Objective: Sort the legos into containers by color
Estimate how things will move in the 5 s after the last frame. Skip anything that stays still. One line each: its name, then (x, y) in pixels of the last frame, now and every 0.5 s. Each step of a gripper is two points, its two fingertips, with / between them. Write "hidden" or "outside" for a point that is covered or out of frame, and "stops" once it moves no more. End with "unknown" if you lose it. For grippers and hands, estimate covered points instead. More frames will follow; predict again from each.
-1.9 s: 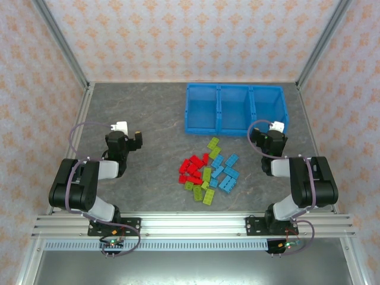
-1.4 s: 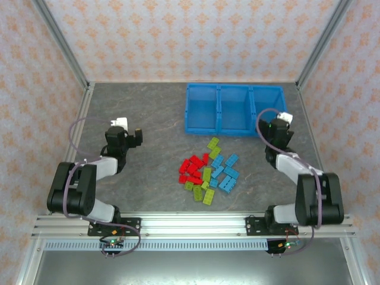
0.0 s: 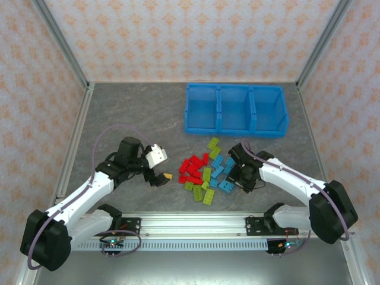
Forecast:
blue lego brick: (229, 186) (227, 185) (226, 183) (231, 176) (253, 147) (268, 124) (270, 122) hidden hidden hidden hidden
blue lego brick: (224, 183) (221, 182) (218, 180) stops
small blue lego brick: (214, 183) (213, 182) (209, 180) stops
red lego brick: (185, 166) (185, 166) (182, 165) (179, 163) (179, 163) (179, 163) (179, 163) (179, 163) (180, 162) hidden (188, 132)
robot's left gripper: (163, 155)/(171, 175) (163, 155)/(171, 175) (163, 156)/(171, 175) (163, 156)/(171, 175) (163, 156)/(171, 176) (159, 148)/(171, 165) (149, 143)/(168, 144) (168, 157)/(178, 160) (173, 164)/(179, 167) (175, 164)/(177, 165) (202, 106)/(205, 107)
robot's right gripper: (231, 181)/(240, 188) (226, 180)/(235, 185) (224, 176)/(228, 178) (234, 174)/(238, 175) (258, 133)/(261, 135) (261, 111)/(266, 114) (264, 108)/(273, 115) (222, 135)/(234, 141) (224, 137)/(236, 144) (224, 137)/(236, 144) (222, 129)/(233, 138)

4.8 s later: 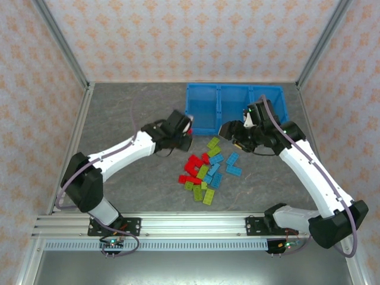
red lego brick: (188, 132) hidden hidden (209, 117) stops
green lego brick: (213, 143) (213, 143) (213, 143) (213, 143) hidden hidden hidden hidden hidden (229, 123) (229, 123)
robot's left gripper: (184, 141)/(187, 142) (205, 114)/(209, 115) (194, 99)/(205, 102) (162, 132)/(173, 142) (158, 151)/(170, 167) stops
robot's right gripper: (221, 134)/(233, 142) (229, 131)/(240, 139) (231, 137)/(243, 145) (213, 172)/(226, 176) (211, 147)/(226, 152) (205, 140)/(219, 143) (209, 144)/(216, 146) (219, 141)/(225, 143) (241, 107)/(248, 109) (236, 109)/(247, 112) (251, 132)/(265, 139)

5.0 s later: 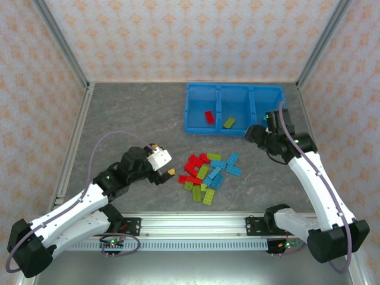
blue lego brick: (233, 170) (233, 170) (233, 171) (239, 167) (268, 117) (262, 125) hidden hidden hidden hidden hidden
robot's left gripper: (161, 150)/(173, 168) (162, 152)/(174, 171) (162, 152)/(174, 171) (162, 152)/(174, 171) (162, 152)/(174, 171) (161, 152)/(173, 171) (163, 140)/(182, 150) (176, 156)/(191, 159) (186, 161)/(196, 163) (189, 164)/(201, 169) (191, 165)/(197, 167)
robot's right gripper: (250, 135)/(264, 142) (228, 164)/(248, 172) (228, 165)/(241, 170) (235, 163)/(247, 168) (267, 108)/(278, 116) (262, 105)/(276, 115) (254, 107)/(269, 121) (230, 137)/(245, 150) (228, 139)/(243, 151) stops

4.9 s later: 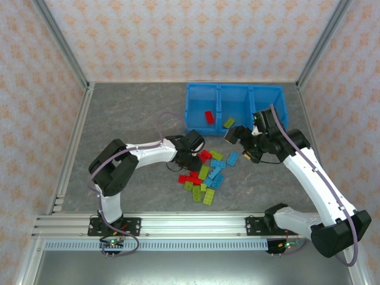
green lego brick: (204, 173) (204, 173) (204, 173) (204, 173) (204, 173) (204, 173) (204, 173) (203, 173) (205, 164) (214, 143) (222, 122)
robot's left gripper: (191, 165)/(197, 168) (199, 131)/(205, 133) (204, 106)/(212, 107) (192, 100)/(203, 103) (153, 134)/(168, 143) (147, 140)/(165, 152) (148, 142)/(166, 155) (148, 142)/(166, 155) (148, 142)/(167, 156) (150, 142)/(169, 154) (155, 149)/(175, 151)
robot's right gripper: (228, 140)/(243, 152) (227, 139)/(242, 151) (231, 137)/(246, 150) (231, 140)/(248, 151) (215, 154)/(229, 154) (199, 167)/(212, 170) (197, 167)/(209, 170) (200, 168)/(209, 170) (204, 159)/(210, 160) (240, 104)/(245, 105) (231, 103)/(242, 105)

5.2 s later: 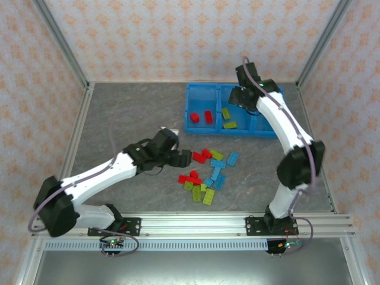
red lego brick: (198, 158) hidden hidden hidden hidden (199, 158) hidden hidden hidden hidden (205, 113)
robot's left gripper: (168, 153)/(188, 156) (188, 156)/(204, 165) (191, 159)/(202, 166) (194, 146)/(204, 151) (201, 100)/(213, 103) (198, 104)/(211, 107) (183, 143)/(201, 150) (191, 152)/(208, 161) (195, 156)/(206, 162) (195, 105)/(208, 109) (199, 104)/(212, 107)
robot's right gripper: (234, 100)/(247, 104) (242, 133)/(261, 139) (240, 135)/(259, 142) (230, 139)/(246, 147) (232, 131)/(247, 141) (234, 132)/(249, 142) (232, 136)/(247, 146) stops

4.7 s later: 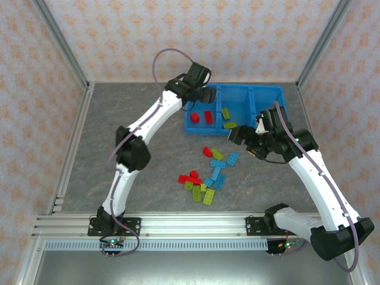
green lego brick: (216, 155) (216, 155) (216, 155) (217, 155) (216, 155) (214, 155) (213, 155) (214, 155) (219, 147) hidden hidden
robot's left gripper: (199, 92)/(211, 94) (197, 97)/(212, 101) (170, 100)/(189, 109) (148, 142)/(166, 159) (150, 142)/(168, 158) (150, 141)/(168, 157) (150, 142)/(168, 157) (150, 143)/(168, 158) stops
robot's right gripper: (231, 139)/(247, 148) (233, 137)/(248, 147) (228, 141)/(245, 148) (217, 151)/(231, 151) (213, 153)/(224, 152) (212, 152)/(216, 152) (215, 135)/(223, 136) (209, 154)/(221, 153) (215, 152)/(221, 152) (237, 106)/(243, 107) (233, 103)/(243, 105)

